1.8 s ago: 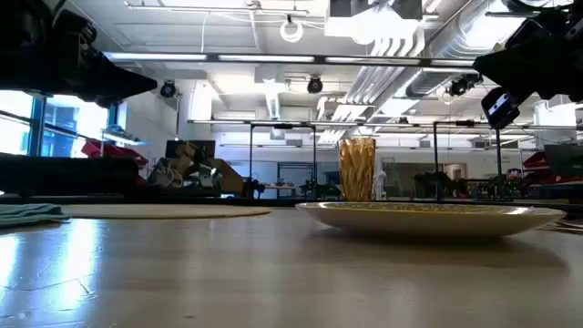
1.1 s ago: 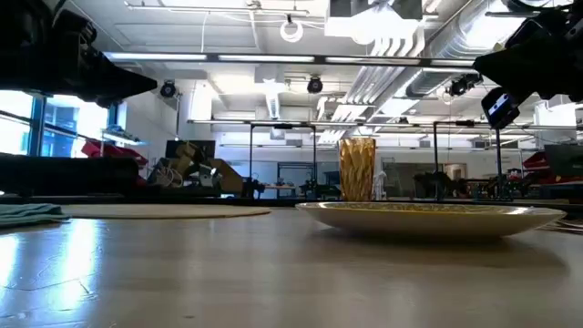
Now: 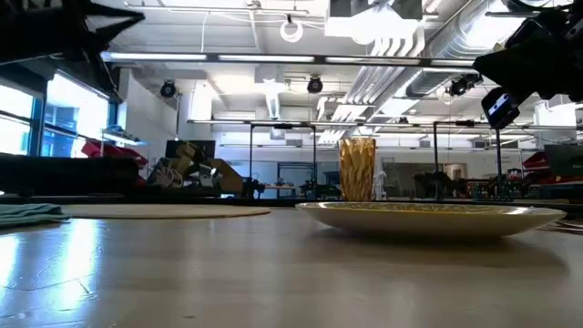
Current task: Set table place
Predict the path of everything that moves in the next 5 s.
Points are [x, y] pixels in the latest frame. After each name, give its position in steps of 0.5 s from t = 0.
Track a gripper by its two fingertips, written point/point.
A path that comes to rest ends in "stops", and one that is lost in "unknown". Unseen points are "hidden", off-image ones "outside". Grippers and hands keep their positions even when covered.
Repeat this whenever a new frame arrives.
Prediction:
copper-colored fork: hidden hidden hidden hidden hidden hidden hidden [302, 93] [508, 130] [566, 174] [564, 202]
left gripper: [144, 15]/[142, 19] [118, 34]/[97, 55] [25, 80]/[5, 84] [38, 117]/[13, 116] [44, 153]/[19, 150] [27, 187]/[16, 187] [158, 131]/[149, 131] [312, 92]/[305, 94] [506, 126]/[499, 132] [574, 166]/[567, 172] [553, 146]/[543, 158]

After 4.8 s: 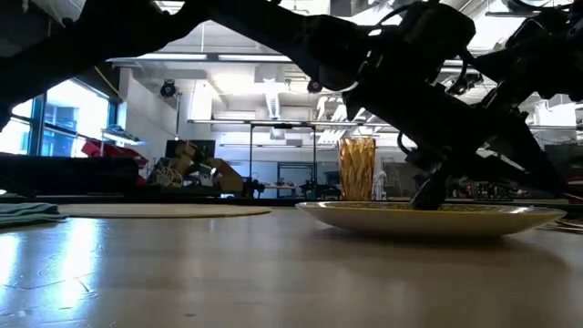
copper-colored fork: [569, 195] [556, 211] [548, 221] stops
white plate with yellow pattern: [431, 220] [431, 220] [431, 220] [431, 220] [431, 220] [431, 220] [412, 215] [363, 204] [383, 205] [418, 210] [418, 210]
amber textured tumbler: [357, 172] [357, 172] [357, 172] [357, 172] [357, 172] [357, 172] [357, 172] [357, 172] [358, 175] [361, 179] [346, 190]
left gripper: [568, 190]/[560, 195] [531, 81]/[518, 103] outside outside outside outside outside outside outside outside outside
right gripper: [473, 64]/[474, 67] [473, 64]/[474, 67] [470, 62]/[471, 66] [456, 55]/[456, 60] [436, 102]/[440, 103] [426, 189]/[433, 185] [419, 207]/[427, 204] [401, 196]/[407, 193] [433, 197]/[438, 194] [474, 200]/[478, 198] [464, 195]/[468, 191]

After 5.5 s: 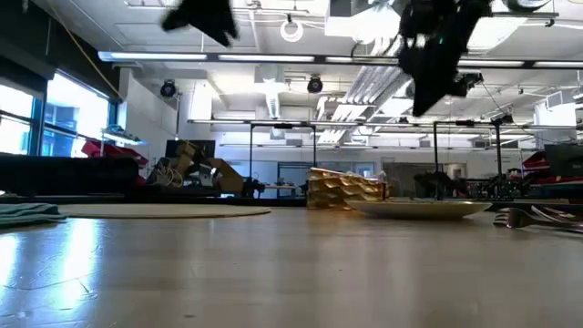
amber textured tumbler: [346, 190] [346, 190] [346, 190] [345, 189] [329, 183] [303, 153] [292, 140] [299, 153] [304, 162] [306, 168] [307, 169]
left gripper: [238, 39]/[229, 47] [284, 110]/[271, 119] [322, 168]/[307, 178] [329, 179]/[315, 187] [323, 171]/[318, 174] [296, 134]/[292, 136] [280, 117]/[277, 119] [282, 130]/[278, 132] [287, 138]/[284, 140] [293, 140]/[289, 142] [292, 129]/[288, 133]
right gripper: [414, 117]/[420, 115] [435, 80]/[440, 81] [453, 51]/[459, 55] [462, 53]/[467, 55] [461, 54]/[466, 56] [455, 56]/[460, 59] stops

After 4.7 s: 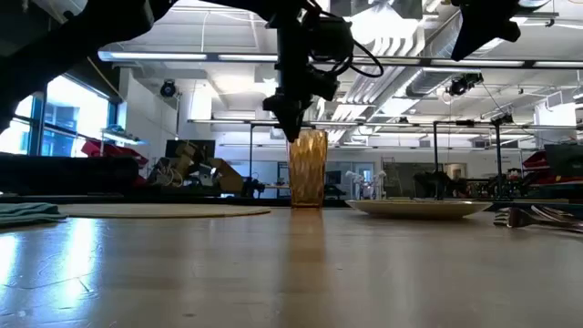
left gripper: [295, 140]/[291, 143] [289, 122]/[286, 126] [282, 90]/[274, 97] [277, 59]/[262, 68] outside outside outside outside outside outside outside
right gripper: [452, 58]/[456, 61] [452, 58]/[456, 61] [444, 52]/[449, 55] [426, 43]/[431, 47] [409, 43]/[414, 46] [396, 35]/[401, 38] [399, 26]/[404, 30] [401, 21]/[405, 26] stops

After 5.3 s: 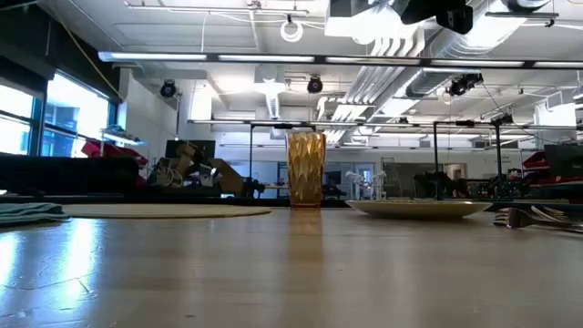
teal cloth napkin: [25, 215] [25, 215] [14, 155] [125, 134] [227, 126] [168, 137] [170, 133] [205, 115] [209, 103] [121, 102] [292, 75]
right gripper: [401, 21]/[405, 26] [401, 21]/[405, 26] [395, 15]/[400, 20] outside outside [285, 39]/[295, 50] [247, 104]/[268, 122] [286, 124]/[296, 117] outside outside outside

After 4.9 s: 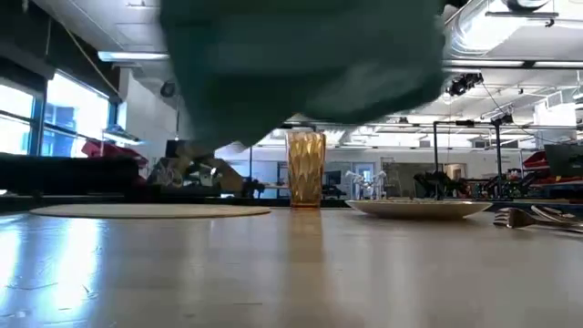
teal cloth napkin: [296, 55] [278, 155] [263, 159] [249, 163] [237, 169] [225, 176] [223, 175] [204, 151] [179, 128] [169, 116] [219, 105]
right gripper: outside [406, 70]/[412, 72] [442, 87]/[434, 79] [478, 104]/[456, 85] [454, 118]/[442, 104] [417, 131]/[419, 127] [353, 77]/[363, 77] [252, 50]/[288, 61] [311, 107]/[340, 103] [323, 78]/[335, 75] outside

